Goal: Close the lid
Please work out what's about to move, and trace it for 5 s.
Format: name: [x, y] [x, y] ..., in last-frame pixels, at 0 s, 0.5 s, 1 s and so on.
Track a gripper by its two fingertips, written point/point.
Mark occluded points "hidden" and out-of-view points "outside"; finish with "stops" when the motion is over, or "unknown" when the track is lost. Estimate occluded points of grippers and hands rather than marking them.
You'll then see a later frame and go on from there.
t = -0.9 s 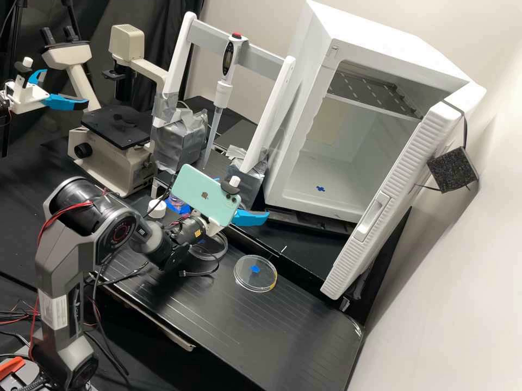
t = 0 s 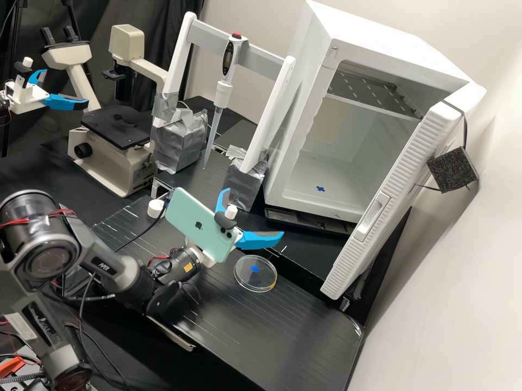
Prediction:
robot's right gripper: [276, 234]/[227, 191] [288, 279]/[245, 227] [279, 290]/[237, 239] [282, 299]/[240, 245] [279, 299]/[237, 246] [280, 297]/[238, 244] [279, 292]/[236, 243] [277, 282]/[248, 250] [278, 281]/[248, 250] [278, 281]/[248, 250] [273, 286]/[244, 250]

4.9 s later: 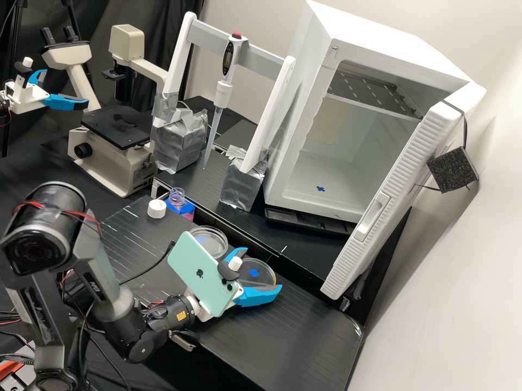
clear petri dish lid with blue marker: [254, 276] [234, 249] [217, 238] [203, 235] [211, 238] [209, 236] [206, 236] [208, 242] stops
robot's right gripper: [274, 284]/[245, 250] [259, 262]/[227, 229] [233, 233]/[195, 210] [226, 231]/[188, 213] [234, 238]/[197, 216] [230, 233]/[192, 213] [227, 233]/[190, 213] [231, 241]/[194, 220] [236, 248]/[179, 218] [226, 225]/[165, 196] [240, 220]/[185, 180]

